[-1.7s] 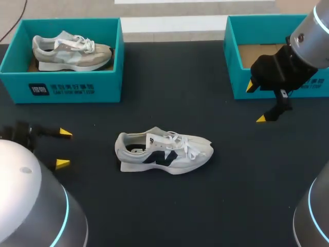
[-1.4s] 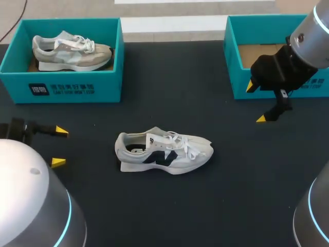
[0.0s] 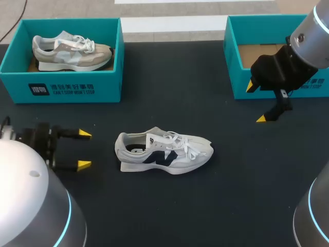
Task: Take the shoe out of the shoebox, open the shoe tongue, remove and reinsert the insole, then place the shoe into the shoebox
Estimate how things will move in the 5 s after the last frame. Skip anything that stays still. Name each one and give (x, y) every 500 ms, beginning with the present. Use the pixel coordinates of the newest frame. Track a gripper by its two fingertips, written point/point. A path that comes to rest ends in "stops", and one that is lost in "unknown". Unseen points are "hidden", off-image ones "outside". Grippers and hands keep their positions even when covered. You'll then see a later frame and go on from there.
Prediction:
robot's left gripper: (91, 140)/(91, 164) (108, 141)/(109, 164) (121, 143)/(122, 166) (130, 144)/(130, 167) (133, 147)/(134, 166) stops
robot's right gripper: (259, 122)/(250, 96) (259, 122)/(250, 96) (259, 122)/(250, 96) (259, 122)/(250, 96) (259, 122)/(250, 96) (259, 122)/(250, 96) (236, 116)/(236, 89) (207, 111)/(222, 89) (201, 108)/(224, 91) (176, 114)/(203, 103) (149, 132)/(178, 124)

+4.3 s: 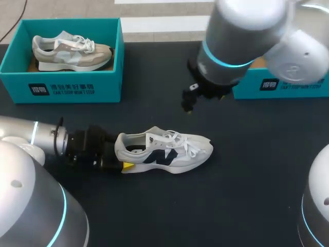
robot's right gripper: (188, 112)/(215, 100) (159, 123)/(187, 113) (141, 140)/(171, 133) (139, 140)/(168, 133) (145, 138)/(172, 133) (142, 145)/(168, 138) (149, 151)/(173, 142) (163, 144)/(176, 138) (167, 134)/(168, 134) (191, 133)/(192, 133) (202, 141)/(205, 140)

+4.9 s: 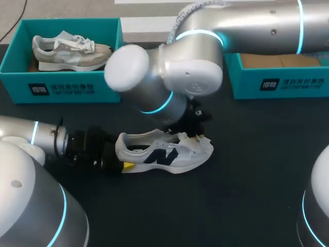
robot's right gripper: (201, 139)/(202, 138) (200, 145)/(216, 140) (185, 133)/(211, 125) (161, 114)/(187, 98) (138, 115)/(152, 97) (147, 121)/(148, 121) (149, 120)/(149, 120) (145, 128)/(145, 128) (148, 138)/(148, 138) (143, 138)/(143, 138) (149, 146)/(149, 146)

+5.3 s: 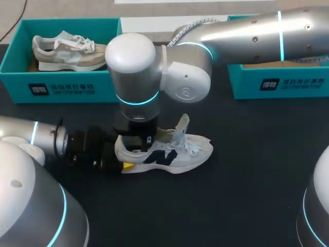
black insole: (162, 153) (162, 153) (162, 153) (162, 153) (161, 151) (154, 146) (148, 141) (145, 138) stops
robot's right gripper: (150, 149)/(150, 149) (152, 150)/(152, 148) (148, 155)/(150, 144) (149, 156)/(149, 155) (153, 149)/(153, 149) (155, 134)/(155, 134) (137, 126)/(137, 126) (133, 134)/(134, 124) (137, 138)/(140, 117) (128, 127)/(134, 115) (132, 129)/(136, 121)

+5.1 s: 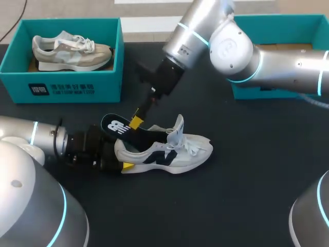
black insole: (145, 138) (145, 138) (145, 139) (145, 139) (139, 129) (130, 103) (126, 90) (126, 89) (125, 76) (145, 63) (161, 55)
robot's right gripper: (132, 130)/(135, 123) (131, 138)/(131, 133) (128, 140)/(128, 137) (128, 140)/(128, 139) (121, 132)/(121, 132) (110, 95)/(110, 95) (111, 81)/(111, 81) (111, 82)/(111, 81) (110, 61)/(110, 61) (132, 46)/(132, 46) (144, 44)/(144, 44)

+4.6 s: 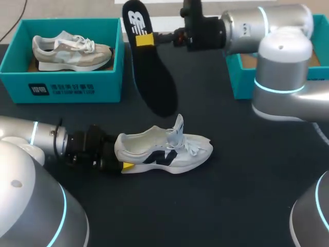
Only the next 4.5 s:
black insole: (150, 60) (164, 54) (180, 55) (186, 60) (187, 67) (190, 70) stops
robot's left gripper: (133, 148)/(133, 166) (133, 148)/(133, 166) (133, 148)/(133, 166) (133, 148)/(133, 166) (133, 148)/(133, 166) (133, 148)/(133, 166) (130, 146)/(131, 168) (123, 144)/(123, 167) (117, 141)/(116, 163) (116, 136)/(114, 159)
robot's right gripper: (137, 44)/(137, 44) (146, 42)/(146, 42) (169, 36)/(170, 36) (174, 31)/(174, 32) (173, 40)/(174, 41) (177, 44)/(177, 44) stops

